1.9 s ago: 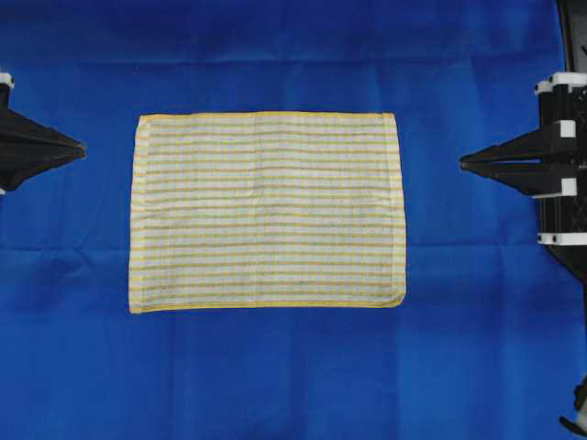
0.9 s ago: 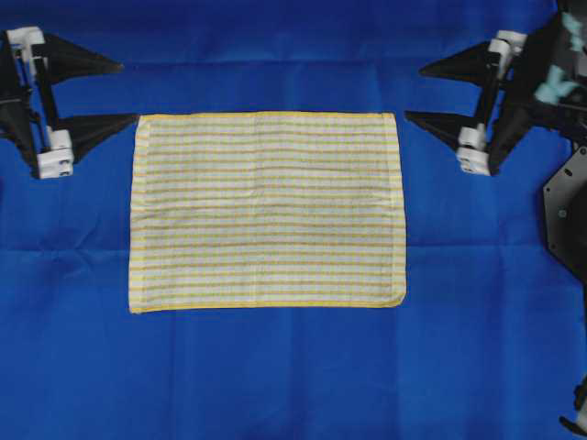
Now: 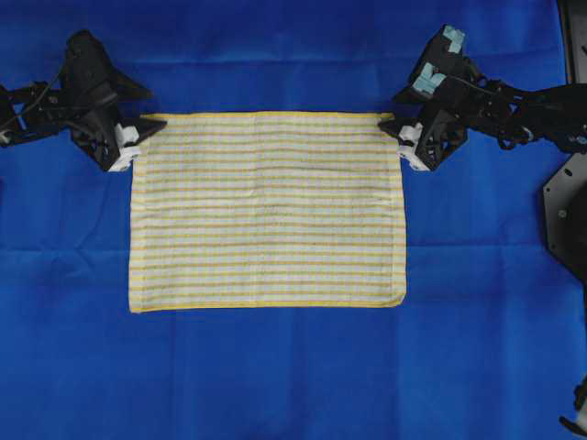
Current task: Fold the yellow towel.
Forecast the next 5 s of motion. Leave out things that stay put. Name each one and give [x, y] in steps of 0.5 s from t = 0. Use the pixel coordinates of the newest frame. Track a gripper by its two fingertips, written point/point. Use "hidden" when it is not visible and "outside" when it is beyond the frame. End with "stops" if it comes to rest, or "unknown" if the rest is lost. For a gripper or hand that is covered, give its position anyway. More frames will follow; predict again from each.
yellow checked towel: [268, 210] [268, 205] [268, 198] [268, 195] [268, 209] [267, 235] [268, 243] stops
robot's left gripper: [147, 96]/[163, 126] [155, 111]/[157, 115] [162, 97]/[164, 102] [159, 90]/[161, 95] [158, 126]/[159, 131] [145, 202]/[145, 208] [141, 237]/[141, 243] [144, 240]/[143, 248] [147, 216]/[140, 270] [153, 173]/[155, 222] [151, 178]/[155, 222]
robot's right gripper: [380, 125]/[401, 96] [388, 113]/[392, 107] [387, 99]/[392, 93] [390, 100]/[395, 94] [393, 122]/[397, 116] [395, 204]/[397, 196] [401, 248]/[402, 240] [402, 263]/[403, 254] [398, 282]/[401, 230] [389, 217]/[403, 174] [390, 220]/[407, 179]

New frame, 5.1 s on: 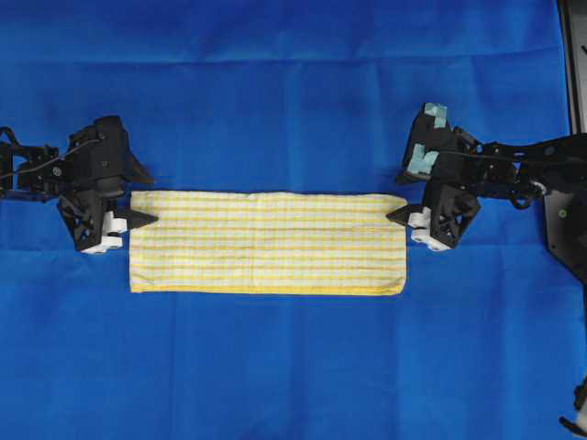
yellow checked towel: [268, 243] [267, 237] [271, 212] [275, 187] [280, 177] [292, 173] [312, 166] [336, 164] [354, 158] [351, 155] [328, 160]
robot's left gripper: [150, 181]/[153, 221] [148, 199]/[148, 205] [154, 191]/[155, 197] [148, 171]/[148, 177] [150, 182]/[150, 188] [186, 244]/[185, 251] [282, 280]/[282, 287] [346, 291]/[345, 299] [390, 282]/[389, 289] [377, 282]/[377, 289] [318, 279]/[318, 286]
robot's right gripper: [388, 220]/[405, 180] [392, 202]/[394, 195] [392, 185]/[395, 178] [413, 171]/[415, 163] [406, 144]/[409, 137] [386, 77]/[391, 70] [345, 29]/[350, 22] [331, 20]/[336, 13] [358, 15]/[363, 8] [349, 16]/[354, 9] [297, 18]/[302, 11]

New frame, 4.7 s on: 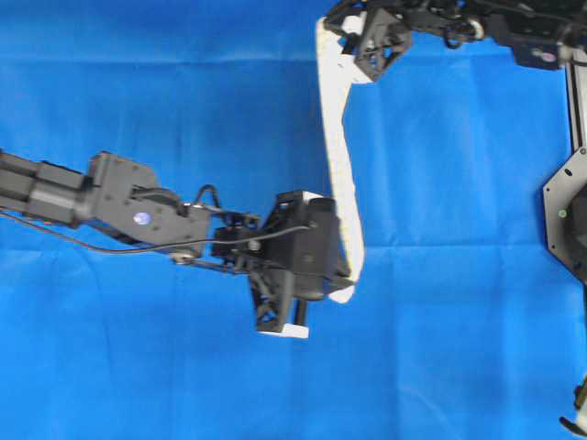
yellow checked towel: [339, 156] [320, 163] [301, 170] [285, 178] [279, 181] [279, 181] [279, 181] [277, 177] [274, 166] [275, 165] [276, 182]
robot's left gripper: [355, 279]/[355, 286] [304, 280]/[303, 287] [298, 268]/[294, 307] [263, 226]/[260, 277] [230, 124]/[240, 169] [217, 58]/[237, 98] [215, 29]/[241, 66] [233, 40]/[244, 56] [239, 39]/[242, 43] [244, 31]/[247, 35] [241, 84]/[243, 89]
robot's right gripper: [323, 19]/[328, 12] [290, 20]/[294, 13] [277, 36]/outside [296, 38]/outside [342, 52]/[368, 10] [319, 48]/[346, 12] [306, 64]/[332, 32] [312, 62]/[326, 45] [314, 52]/[320, 46] [316, 34]/[322, 29] [325, 83]/[330, 77]

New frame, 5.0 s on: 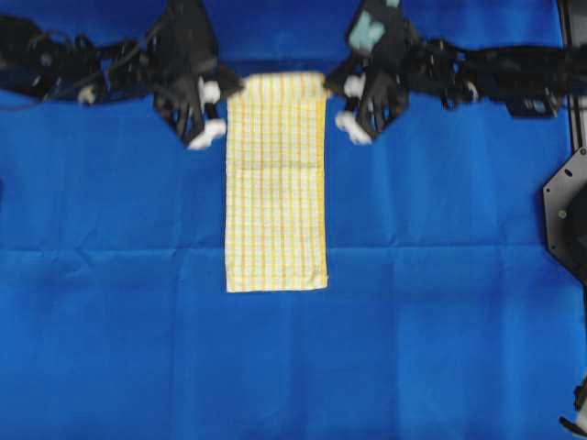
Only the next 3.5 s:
yellow checked towel: [276, 182] [276, 208] [275, 223] stops
robot's left gripper: [241, 85]/[243, 90] [231, 205]/[231, 211] [232, 253]/[231, 260] [234, 237]/[230, 280] [223, 228]/[219, 267] [179, 208]/[174, 250] [108, 181]/[100, 226] [75, 179]/[66, 224]
robot's right gripper: [325, 85]/[330, 78] [325, 199]/[328, 191] [328, 251]/[330, 241] [321, 258]/[324, 243] [321, 271]/[325, 220] [387, 237]/[387, 182] [452, 201]/[452, 145] [463, 206]/[464, 153]

